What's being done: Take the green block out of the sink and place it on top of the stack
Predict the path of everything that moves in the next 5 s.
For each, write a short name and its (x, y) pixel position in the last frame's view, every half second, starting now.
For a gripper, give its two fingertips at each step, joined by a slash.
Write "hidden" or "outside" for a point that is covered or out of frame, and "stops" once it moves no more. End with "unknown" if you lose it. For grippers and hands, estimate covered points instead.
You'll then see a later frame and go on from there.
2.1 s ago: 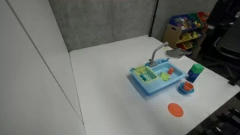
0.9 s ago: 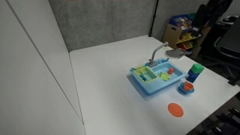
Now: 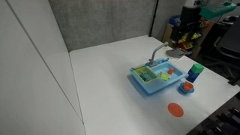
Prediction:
gripper: (187, 42)/(175, 47) (181, 54)/(169, 59) (182, 64)/(171, 68) (183, 67)/(172, 71) (182, 67)/(171, 70) (179, 66)/(168, 69) (176, 67)/(166, 69) (174, 67)/(163, 67) (174, 69)/(163, 68) (173, 72)/(162, 69) (172, 74)/(161, 70)

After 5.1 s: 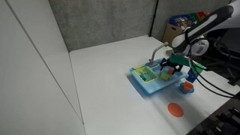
light green block: (165, 77) (165, 76) (165, 76) (164, 75) (165, 72) (169, 64) (179, 56) (191, 52) (196, 52) (201, 52) (200, 51)
gripper: (172, 74)/(161, 70) (171, 76)/(160, 72) (168, 77)/(160, 74) (167, 76)/(161, 74) (168, 71)/(161, 69) (172, 64)/(165, 62) (182, 55)/(175, 54) (196, 51)/(188, 50) (205, 51)/(196, 50) (205, 51)/(197, 51) (203, 49)/(195, 48)

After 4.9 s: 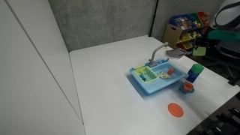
light green block: (200, 51) (201, 52) (201, 54) (201, 57) (201, 60) (201, 62) stops
gripper: (204, 50)/(196, 49) (204, 50)/(196, 49) (209, 53)/(201, 52) (207, 56)/(200, 56) (205, 60)/(197, 59) (206, 60)/(196, 59) (208, 60)/(195, 58) (207, 57)/(195, 56) (210, 52)/(196, 52) (215, 42)/(201, 42) (233, 22)/(217, 22)

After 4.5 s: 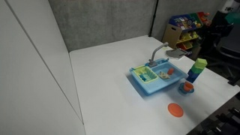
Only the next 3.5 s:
gripper: (215, 43)/(200, 43) (232, 23)/(216, 23) (236, 18)/(220, 18) (238, 20)/(223, 21) outside/(227, 24) (238, 29)/(227, 32) outside/(228, 33) unknown

